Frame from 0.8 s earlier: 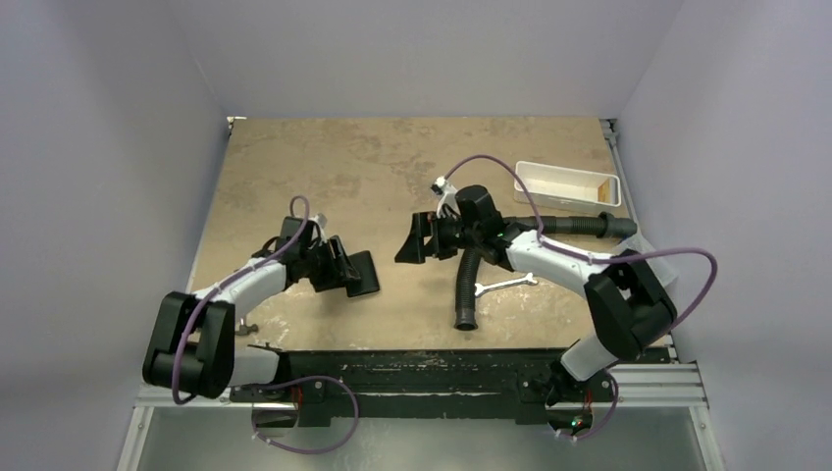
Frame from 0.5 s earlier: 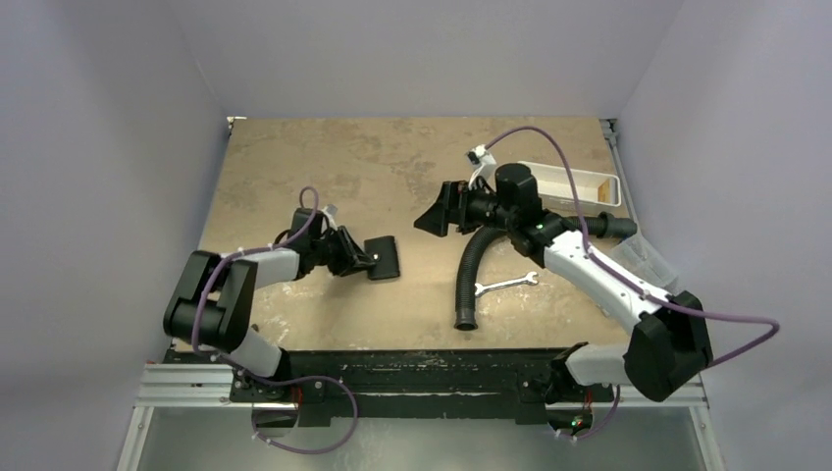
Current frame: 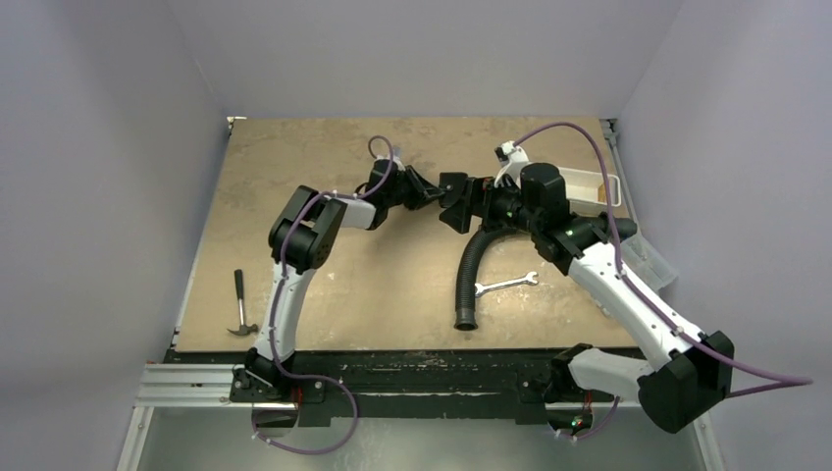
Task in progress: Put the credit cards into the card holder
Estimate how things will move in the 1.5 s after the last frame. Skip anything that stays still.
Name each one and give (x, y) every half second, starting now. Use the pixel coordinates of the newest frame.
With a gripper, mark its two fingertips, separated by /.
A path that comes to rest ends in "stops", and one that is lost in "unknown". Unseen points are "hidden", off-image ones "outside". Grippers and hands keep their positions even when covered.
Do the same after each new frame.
black card holder: (454, 187) (458, 158) stops
robot's left gripper: (440, 194)/(442, 192) (440, 161)/(449, 152) (387, 130)/(409, 121) (280, 59)/(319, 64)
robot's right gripper: (442, 215)/(471, 210) (459, 210)/(491, 207) (489, 172)/(528, 171) (612, 135)/(663, 138)

